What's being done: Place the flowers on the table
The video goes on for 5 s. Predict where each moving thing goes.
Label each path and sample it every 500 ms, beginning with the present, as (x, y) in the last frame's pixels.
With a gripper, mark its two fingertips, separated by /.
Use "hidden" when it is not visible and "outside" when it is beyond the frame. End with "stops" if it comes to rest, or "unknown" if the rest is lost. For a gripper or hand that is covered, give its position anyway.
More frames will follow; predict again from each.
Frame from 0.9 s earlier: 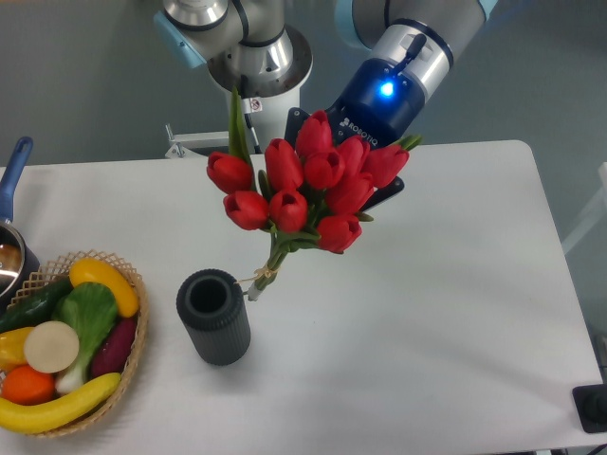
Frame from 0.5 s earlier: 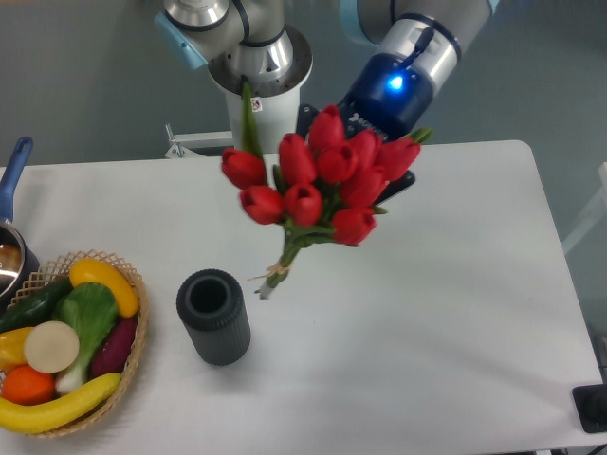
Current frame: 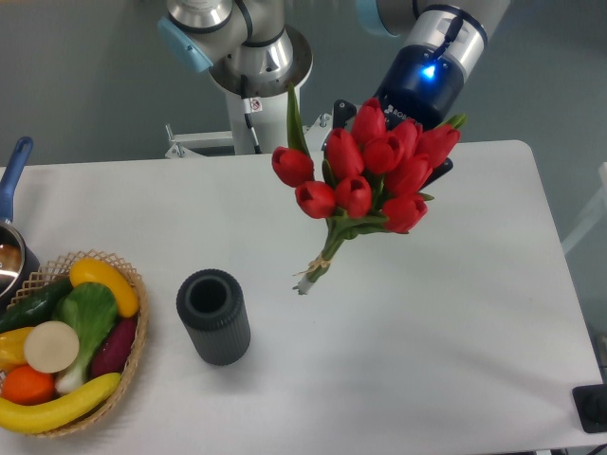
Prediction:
red tulip bouquet: (365, 180) (390, 187) (400, 210) (395, 235) (377, 263) (359, 289) (350, 305) (357, 323) (359, 329) stops
gripper: (363, 221)/(333, 204) (392, 224)/(361, 212) (416, 231)/(385, 223) (405, 254)/(378, 249) (393, 271)/(371, 263) (388, 277)/(371, 267) (372, 294)/(356, 283) (380, 309)/(344, 283) (379, 307)/(336, 279) (367, 293)/(318, 265) (405, 216)/(364, 182)

